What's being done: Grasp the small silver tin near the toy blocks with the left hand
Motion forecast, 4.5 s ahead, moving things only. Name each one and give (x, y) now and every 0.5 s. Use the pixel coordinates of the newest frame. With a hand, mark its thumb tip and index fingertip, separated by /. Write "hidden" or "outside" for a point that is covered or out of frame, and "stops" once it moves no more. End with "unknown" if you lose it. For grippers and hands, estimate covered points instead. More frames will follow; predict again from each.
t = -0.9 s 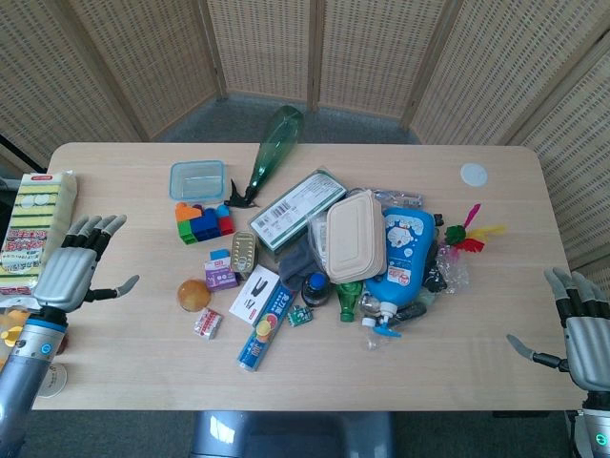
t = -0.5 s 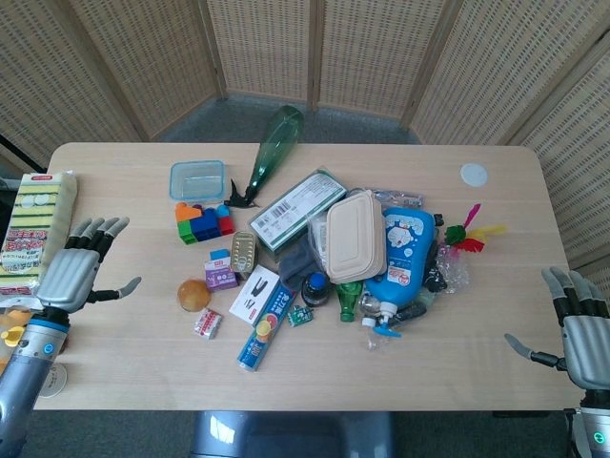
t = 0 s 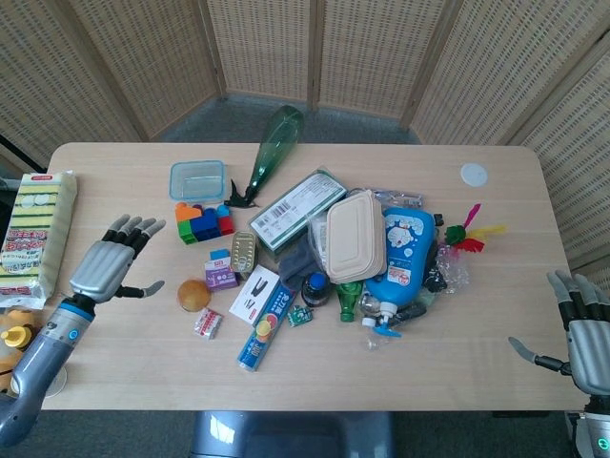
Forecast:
green and white flat packet: (297, 210) (297, 210) (297, 210) (300, 209) (304, 206) (304, 206) (306, 205) stops
left robot hand: (163, 282)/(165, 221) (192, 284)/(220, 232) (211, 284)/(251, 235) (227, 283)/(270, 237) (227, 283)/(270, 237) (222, 285)/(266, 239) (230, 280)/(267, 237) (239, 275)/(261, 240) (236, 268)/(253, 234) (234, 264)/(248, 230)
right robot hand: (509, 338)/(549, 273) (518, 341)/(559, 276) (533, 346)/(582, 282) (545, 349)/(599, 285) (548, 350)/(603, 287) (544, 350)/(598, 286) (548, 351)/(603, 289) (551, 353)/(608, 291) (547, 352)/(603, 289) (545, 351)/(600, 288)

